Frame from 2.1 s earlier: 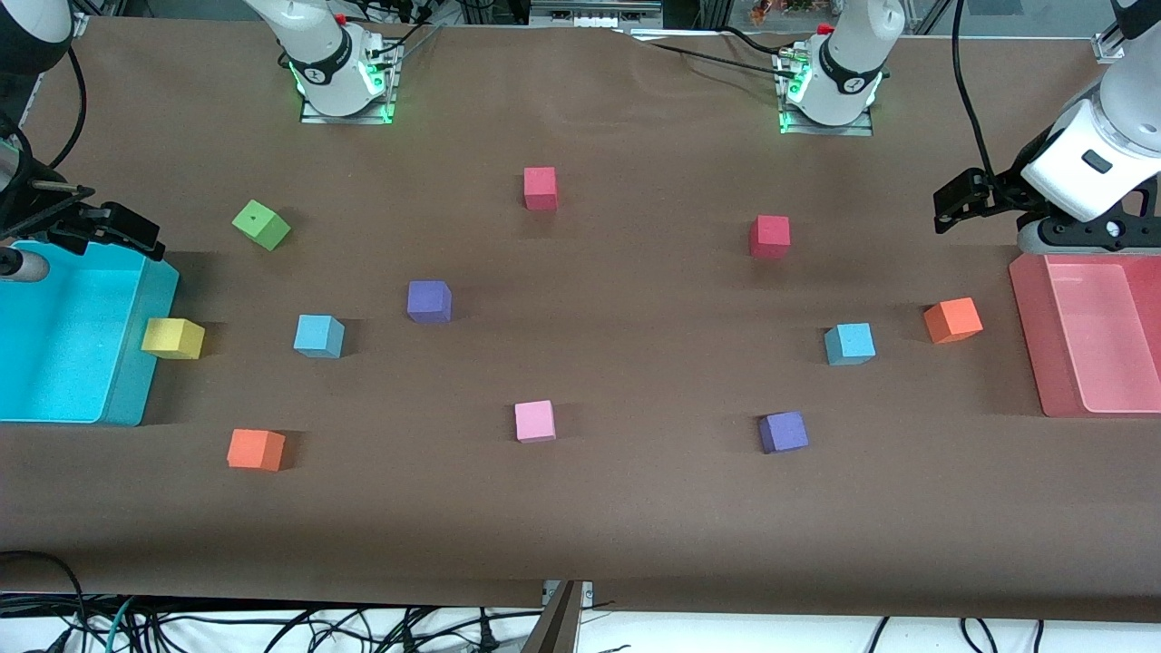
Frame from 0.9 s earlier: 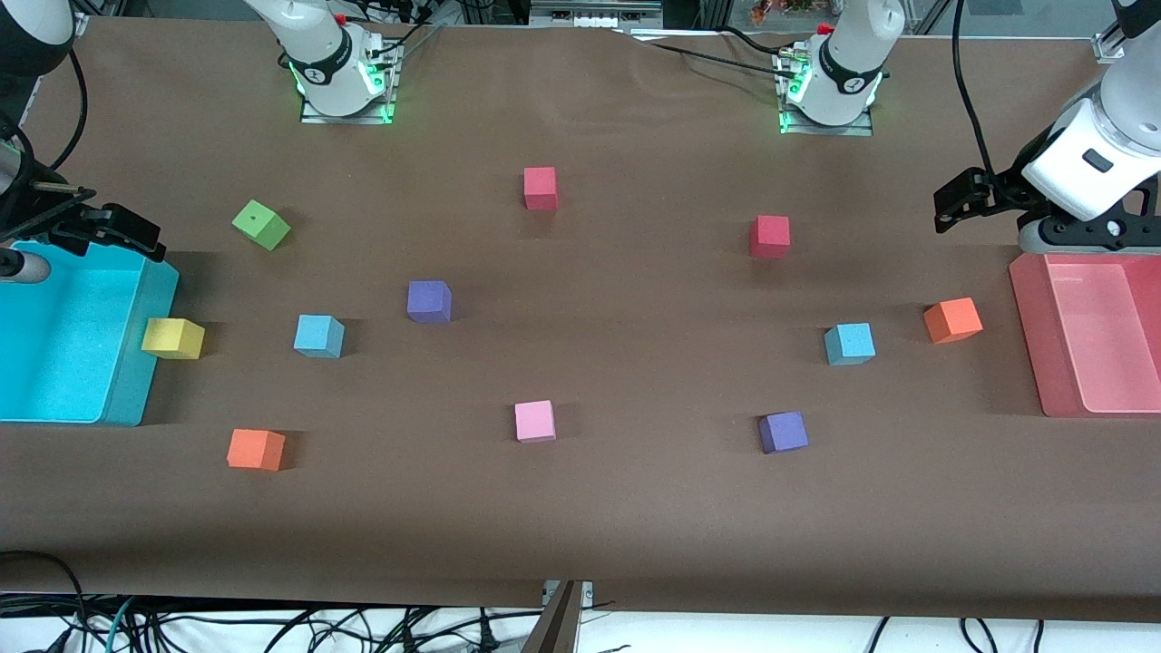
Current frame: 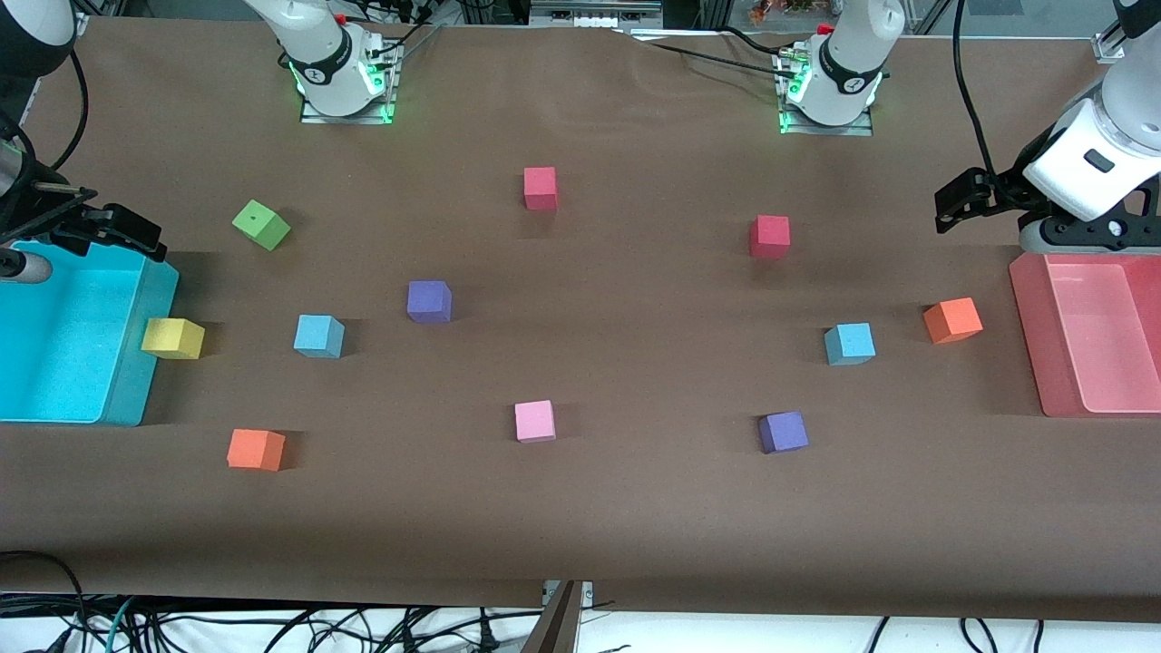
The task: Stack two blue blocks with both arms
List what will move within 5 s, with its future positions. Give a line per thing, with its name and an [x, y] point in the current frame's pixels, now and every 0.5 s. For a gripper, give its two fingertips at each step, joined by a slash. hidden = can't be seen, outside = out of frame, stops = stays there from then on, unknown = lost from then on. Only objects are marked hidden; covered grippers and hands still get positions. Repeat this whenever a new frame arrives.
robot's right gripper: [90, 250]/[160, 255] [91, 250]/[161, 255] [93, 250]/[163, 255] [94, 249]/[164, 255] [94, 249]/[164, 255] [96, 248]/[166, 253] [102, 249]/[171, 254] [180, 280]/[244, 279] [232, 326]/[291, 323] [272, 338]/[323, 344] [276, 335]/[323, 343]

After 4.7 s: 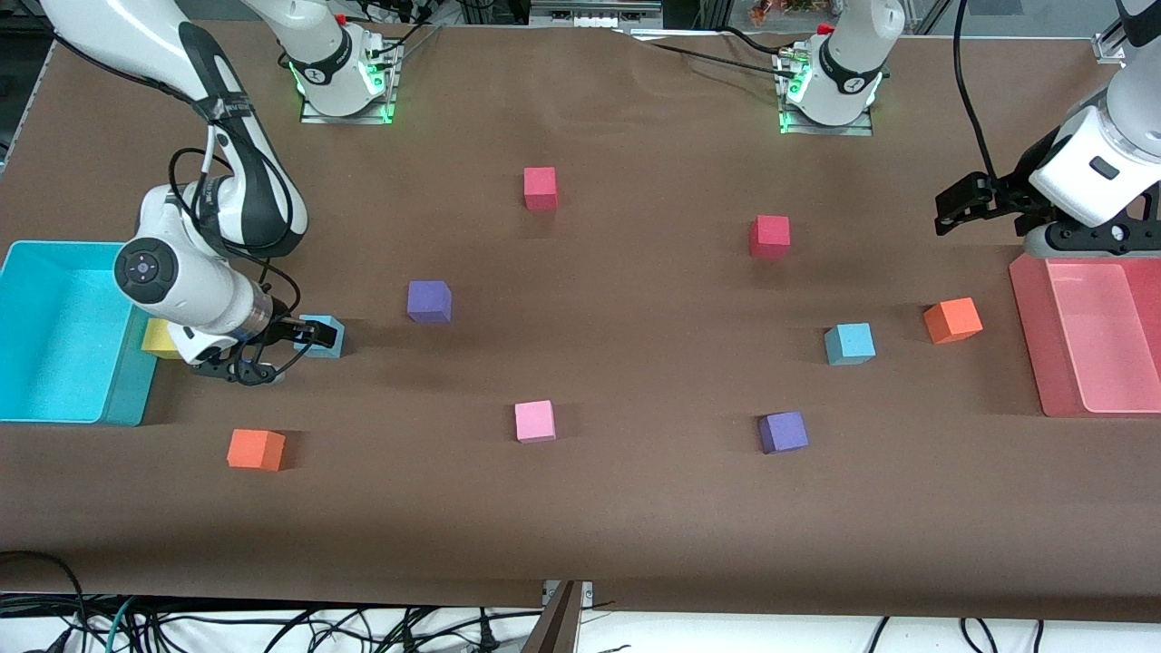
light blue block: [319, 336] [320, 336] [321, 336] [321, 335] [323, 332] [336, 323] [442, 306] hidden hidden hidden hidden
robot's right gripper: [278, 336]/[327, 343] [274, 337]/[321, 345] [286, 336]/[332, 345] [295, 333]/[337, 340] [305, 328]/[330, 331] [313, 322]/[341, 323] [421, 295]/[450, 294] [523, 284]/[550, 282] [576, 272]/[602, 270] [585, 275]/[609, 273] [583, 276]/[627, 274]

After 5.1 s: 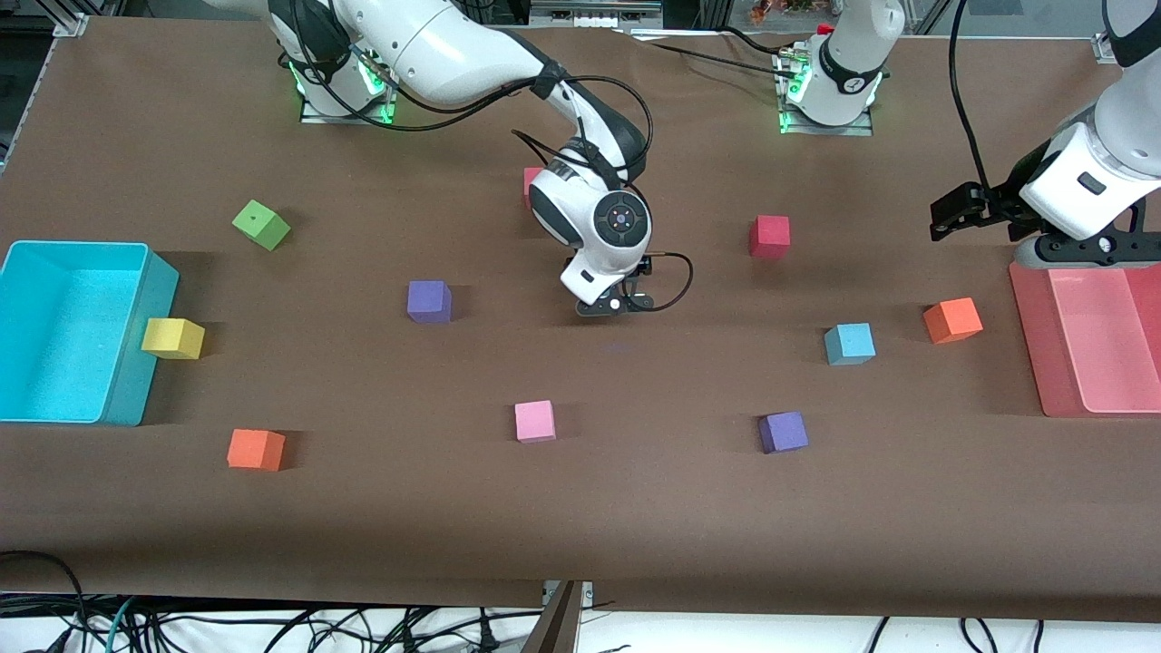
light blue block: [849, 343] [849, 343] [849, 343] [849, 343] [849, 343] [849, 343] [849, 343] [849, 343] [830, 334] [786, 314] [740, 293]
robot's left gripper: [936, 233]/[1007, 232] [927, 248]/[997, 248] [923, 256]/[992, 256] [922, 256]/[990, 255] [880, 301]/[940, 300] [852, 341]/[904, 340] [840, 348]/[888, 349] [834, 342]/[879, 343] [838, 343]/[865, 344] [835, 330]/[863, 332] [730, 285]/[759, 285]
robot's right gripper: [582, 277]/[628, 274] [576, 284]/[625, 282] [576, 272]/[630, 269] [572, 277]/[627, 262] [569, 303]/[615, 275] [557, 276]/[595, 240] [553, 245]/[590, 205] [558, 263]/[587, 222] [553, 268]/[560, 220] stops

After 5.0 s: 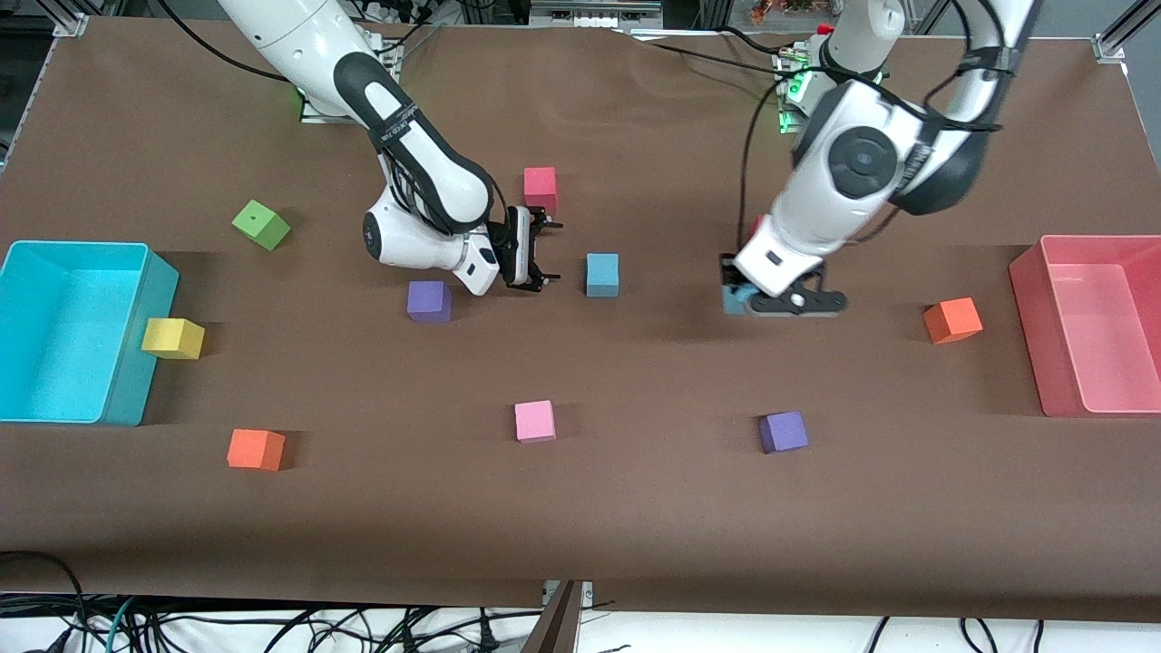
light blue block: [742, 294] [679, 277] [617, 260] hidden hidden hidden hidden hidden [600, 261] stops
robot's left gripper: [733, 287]/[763, 286] [625, 242]/[653, 238] [588, 250]/[614, 247] [583, 254]/[609, 253] [585, 258]/[611, 257] [587, 259]/[613, 258] [587, 261]/[615, 259] [580, 263]/[629, 260] [652, 276]/[709, 266] [809, 249]/[876, 248] [941, 232]/[1012, 236]
robot's right gripper: [556, 274]/[559, 228] [558, 278]/[560, 231] [556, 279]/[558, 233] [556, 279]/[558, 233] [556, 279]/[558, 233] [556, 279]/[558, 233] [556, 279]/[558, 233] [556, 280]/[558, 233] [549, 278]/[553, 231] [498, 271]/[509, 222] [406, 289]/[410, 239]

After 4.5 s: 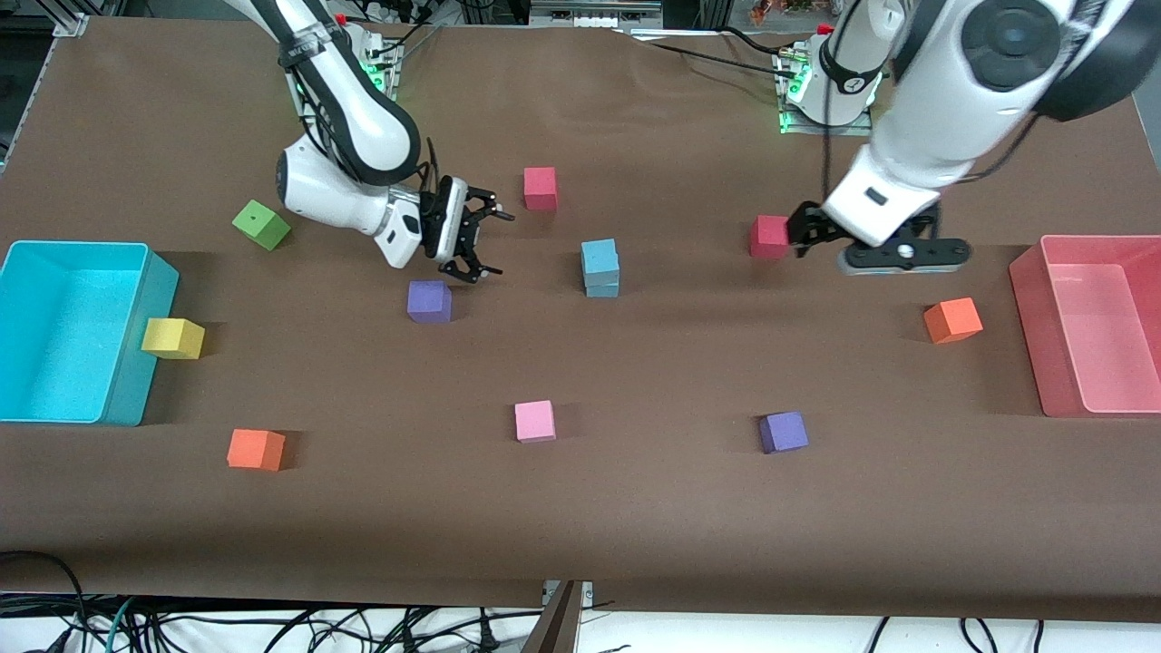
robot's left gripper: [798, 251]/[865, 248] [937, 233]/[1008, 237] [944, 215]/[1013, 219] [946, 212]/[1016, 215] [948, 209]/[1019, 213] [948, 210]/[1020, 213] [952, 216]/[1023, 218] [960, 233]/[1032, 234] [979, 238]/[1050, 236] [978, 238]/[1050, 236] unknown
robot's right gripper: [502, 270]/[513, 221] [416, 288]/[421, 238] [269, 295]/[273, 239] [234, 286]/[263, 235] [216, 285]/[255, 239] [163, 270]/[220, 242] [137, 239]/[200, 239] [90, 229]/[153, 238] [81, 240]/[152, 246] [80, 247]/[151, 253] unknown

